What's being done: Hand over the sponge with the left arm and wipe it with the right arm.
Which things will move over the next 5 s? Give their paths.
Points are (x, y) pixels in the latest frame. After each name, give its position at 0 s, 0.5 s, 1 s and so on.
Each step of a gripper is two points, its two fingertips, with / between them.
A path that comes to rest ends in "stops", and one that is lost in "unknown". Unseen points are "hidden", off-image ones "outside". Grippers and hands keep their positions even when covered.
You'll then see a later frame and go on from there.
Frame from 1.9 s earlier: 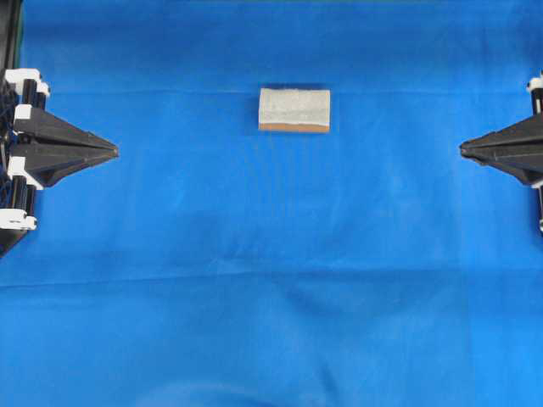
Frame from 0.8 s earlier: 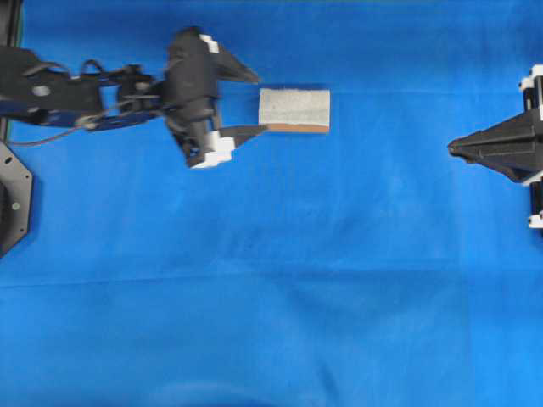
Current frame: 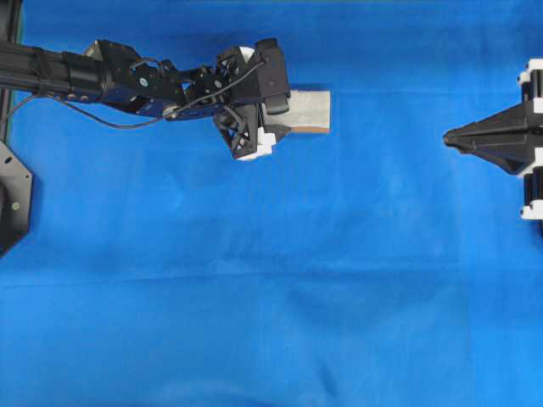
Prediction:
grey and orange sponge: (294, 110) (293, 112) (296, 152) (299, 192) (299, 192) (296, 188) (296, 187) (296, 186) (299, 182) (302, 195) (303, 187)
robot's left gripper: (284, 83)/(293, 134) (282, 99)/(287, 121) (292, 136)/(296, 161) (287, 175)/(290, 200) (286, 174)/(290, 200) (286, 172)/(290, 198) (285, 173)/(288, 196) (278, 159)/(284, 213) (235, 163)/(235, 224) (228, 162)/(228, 223) (228, 162)/(227, 224)
robot's right gripper: (452, 151)/(452, 132) (451, 151)/(451, 132) (446, 152)/(446, 134) (428, 152)/(428, 133) (360, 207)/(359, 139) (308, 217)/(309, 154) (296, 217)/(297, 162) (304, 199)/(305, 170) (310, 199)/(311, 170) (310, 212)/(312, 187) (307, 218)/(310, 195)

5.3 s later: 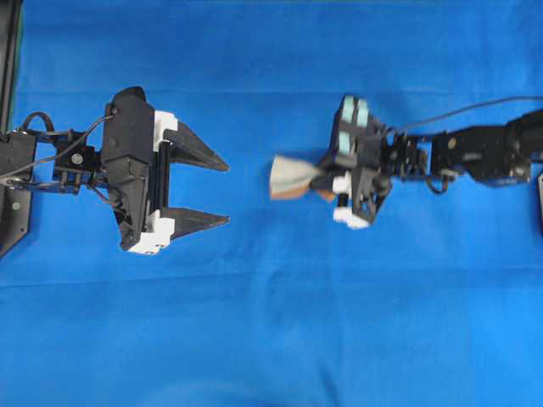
grey and orange sponge: (305, 178) (312, 135) (298, 206) (300, 251) (310, 161) (308, 209) (305, 257) (306, 233) (307, 188) stops
robot's right gripper: (313, 188)/(317, 165) (320, 146)/(327, 125) (307, 231)/(310, 208) (310, 266)/(311, 241) (318, 168)/(324, 146) (317, 172)/(323, 150) (317, 279)/(317, 255) (315, 233)/(318, 209) (316, 195)/(319, 172) (315, 210)/(321, 162) (313, 208)/(320, 157)

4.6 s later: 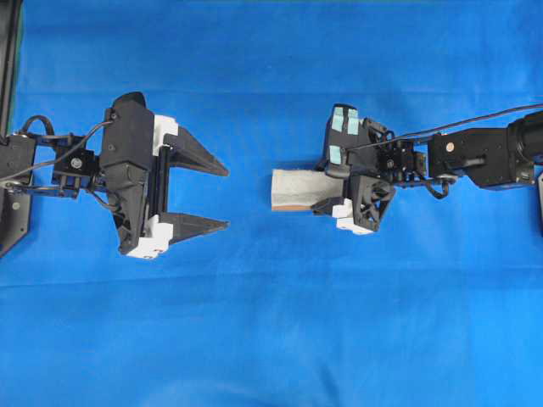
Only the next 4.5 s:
robot's left gripper: (228, 169)/(226, 230) (228, 169)/(226, 230) (229, 168)/(226, 230) (228, 169)/(226, 230) (205, 162)/(201, 225) (119, 146)/(108, 214) (74, 152)/(62, 217) stops
robot's right gripper: (315, 211)/(321, 162) (313, 206)/(320, 154) (325, 200)/(329, 142) (334, 201)/(337, 139) (358, 197)/(361, 133) (442, 184)/(443, 114) (484, 195)/(484, 130) (483, 198)/(481, 134) stops

